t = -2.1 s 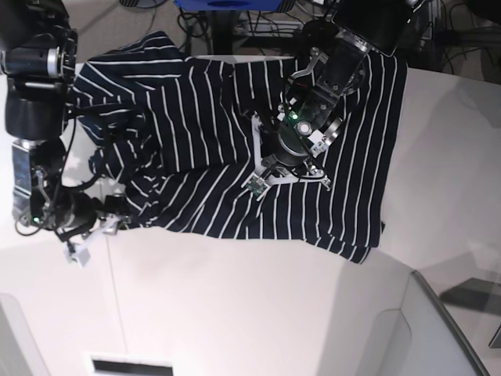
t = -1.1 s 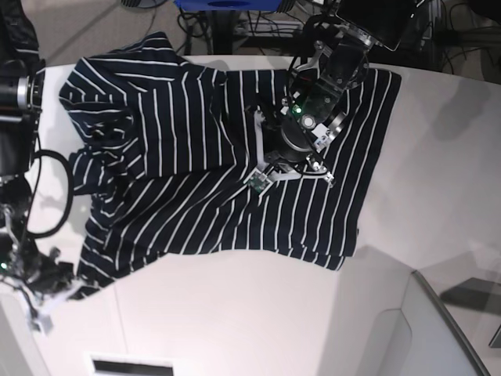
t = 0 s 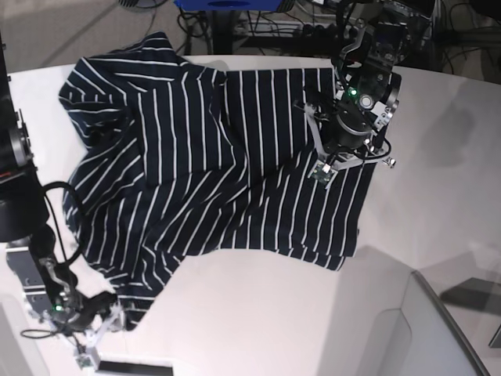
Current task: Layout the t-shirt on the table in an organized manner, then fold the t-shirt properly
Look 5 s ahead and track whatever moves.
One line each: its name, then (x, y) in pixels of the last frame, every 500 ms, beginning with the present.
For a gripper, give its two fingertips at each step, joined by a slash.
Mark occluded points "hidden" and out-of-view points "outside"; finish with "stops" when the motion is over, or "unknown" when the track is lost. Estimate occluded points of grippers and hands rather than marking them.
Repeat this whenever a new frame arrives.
navy striped t-shirt: (214, 165) (214, 165) (214, 165) (220, 164) (225, 162) (225, 162) (224, 162) (217, 164) (211, 168) stops
robot's left gripper: (331, 154)/(331, 154) (355, 173)/(355, 173) (357, 168)/(357, 168) (408, 155)/(407, 155) (395, 179)/(395, 179) (364, 166)/(364, 166) (393, 159)/(393, 159) (389, 156)/(389, 156) (390, 152)/(390, 152) (363, 150)/(363, 150) (356, 144)/(356, 143)
robot's right gripper: (121, 328)/(99, 331) (108, 259)/(86, 251) (146, 196)/(133, 191) (226, 185)/(212, 185) (132, 213)/(119, 206) (108, 207)/(96, 200) (94, 212)/(93, 211) (52, 236)/(51, 235) (53, 276)/(40, 277) (52, 205)/(52, 205) (112, 134)/(111, 134)

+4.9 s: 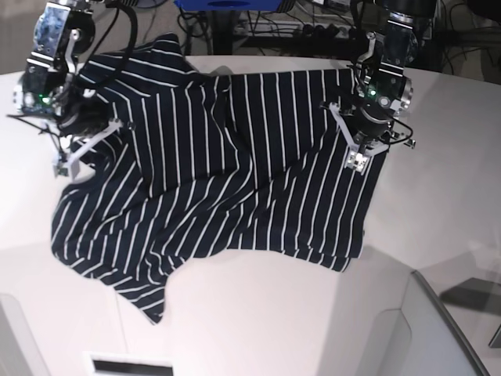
navy striped t-shirt: (211, 168) (206, 164) (206, 162) (206, 162) (206, 162) (206, 162) (206, 162) (206, 162) (206, 162) (206, 161) (205, 158)
robot's left gripper: (355, 143)/(354, 143) (363, 144)/(363, 144) (370, 149)/(370, 148) (423, 126)/(423, 126) (435, 124)/(403, 120) (438, 108)/(406, 104) (433, 86)/(403, 83) (413, 84)/(383, 82) (384, 95)/(383, 95) (400, 90)/(399, 90) (397, 84)/(396, 84)
robot's right gripper: (105, 142)/(105, 142) (77, 121)/(77, 121) (75, 135)/(57, 130) (39, 114)/(11, 99) (58, 116)/(30, 101) (58, 109)/(31, 97) (47, 105)/(45, 105) (47, 105)/(45, 104) (53, 108)/(51, 107) (40, 105)/(39, 104) (40, 108)/(34, 105)

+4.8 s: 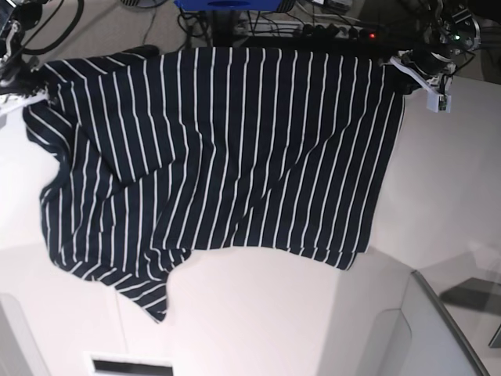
navy striped t-shirt: (205, 159) (205, 157) (205, 157) (205, 157) (205, 157) (205, 158) (207, 160) (207, 161) (208, 161) (211, 162) (217, 163)
robot's left gripper: (397, 86)/(396, 86) (426, 95)/(407, 92) (375, 161)/(374, 161) (367, 167)/(366, 167) (377, 168)/(377, 168) (374, 182)/(374, 182) (385, 189)/(385, 189) (393, 204)/(393, 204) (347, 231)/(347, 231) (360, 230)/(360, 230) (373, 234)/(373, 234)
robot's right gripper: (39, 105)/(37, 104) (17, 126)/outside (88, 175)/(87, 175) (53, 159)/(53, 159) (22, 179)/(22, 179) (63, 215)/(62, 215) (54, 220)/(54, 220) (50, 249)/(50, 249) (60, 240)/(60, 240) (73, 211)/(73, 211) (77, 233)/(77, 233)

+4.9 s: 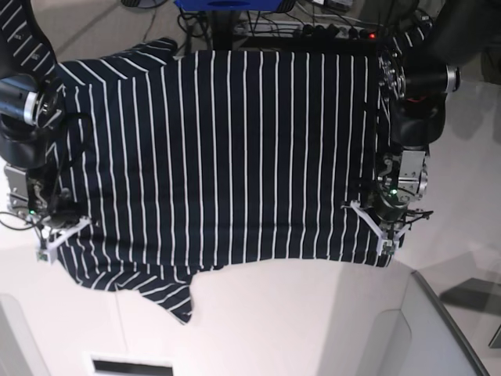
navy striped t-shirt: (217, 163) (217, 164) (217, 166) (216, 169) (213, 179) stops
robot's left gripper: (375, 230)/(374, 229) (379, 262)/(378, 262) (383, 196)/(382, 196) (380, 182)/(380, 182) (381, 212)/(381, 212) (413, 198)/(413, 198) (442, 121)/(430, 124) (452, 113)/(434, 119) (445, 94)/(427, 99) (427, 86)/(409, 90) (420, 104)/(404, 109)
robot's right gripper: (77, 230)/(77, 230) (44, 253)/(44, 253) (63, 190)/(63, 190) (78, 182)/(78, 182) (75, 207)/(74, 207) (51, 177)/(35, 173) (50, 127)/(30, 100) (78, 106)/(56, 87) (107, 102)/(85, 91) (106, 81)/(106, 81) (105, 82)/(104, 82)

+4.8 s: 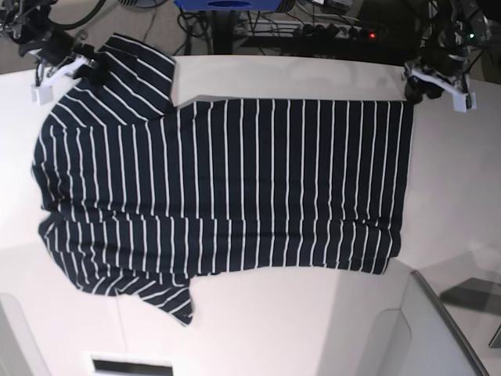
navy striped t-shirt: (211, 183) (211, 182) (212, 178) (214, 163) (222, 151) (222, 149) (220, 157) (223, 182) (219, 188) stops
robot's left gripper: (425, 96)/(408, 100) (416, 111)/(400, 117) (396, 110)/(395, 110) (403, 85)/(402, 85) (428, 80)/(427, 80) (420, 76)/(418, 76) (425, 96)/(423, 96) (446, 137)/(444, 137) (404, 154)/(403, 154) (390, 165)/(389, 164) (392, 167)/(390, 167)
robot's right gripper: (105, 82)/(104, 82) (105, 82)/(104, 82) (95, 75)/(95, 75) (77, 67)/(77, 67) (77, 49)/(76, 49) (77, 55)/(77, 55) (69, 97)/(68, 97) (75, 139)/(74, 139) (89, 165)/(89, 164) (95, 181)/(94, 181) (107, 190)/(107, 190)

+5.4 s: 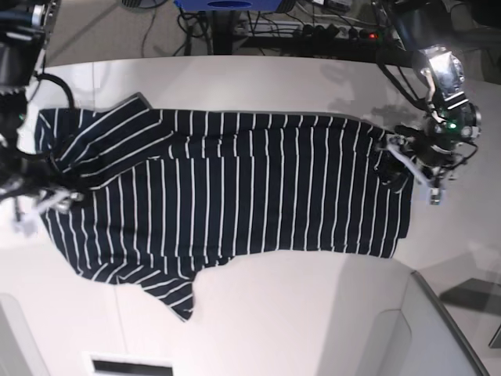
robot's left gripper: (415, 179)/(388, 175) (461, 111)/(430, 123) (464, 104)/(431, 114) (463, 104)/(430, 114) (461, 105)/(429, 114) (461, 97)/(426, 104) (439, 112)/(417, 115) (438, 111)/(420, 113) (437, 109)/(410, 114) (395, 129)/(395, 129) (401, 136)/(400, 136)
robot's right gripper: (92, 204)/(70, 193) (94, 120)/(74, 107) (153, 115)/(132, 106) (148, 107)/(147, 106) (137, 195)/(135, 194) (98, 192)/(73, 174) (93, 124)/(80, 98) (66, 140)/(57, 114) (61, 117)/(61, 116) (65, 115)/(65, 114) (66, 115)/(65, 114)

